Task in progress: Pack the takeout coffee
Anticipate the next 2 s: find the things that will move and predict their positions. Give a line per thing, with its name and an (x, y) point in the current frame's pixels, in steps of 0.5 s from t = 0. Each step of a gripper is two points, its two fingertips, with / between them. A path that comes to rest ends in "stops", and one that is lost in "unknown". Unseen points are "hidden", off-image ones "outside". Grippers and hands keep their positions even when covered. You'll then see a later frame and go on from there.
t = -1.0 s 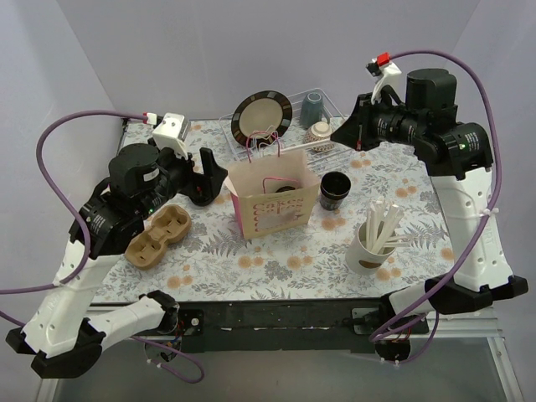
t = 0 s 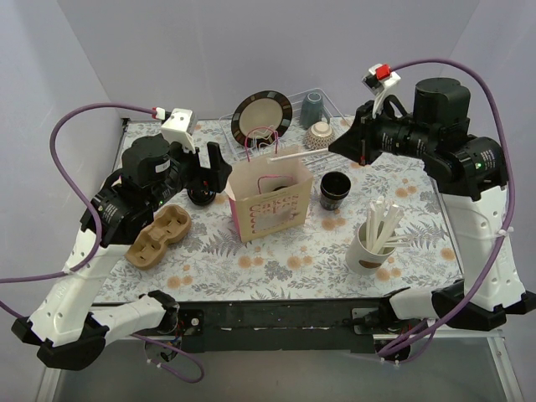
robot's right gripper: (329, 145)/(329, 145) (284, 160)/(284, 160) (258, 169)/(262, 167) (249, 166)/(258, 162) (288, 157)/(317, 150)

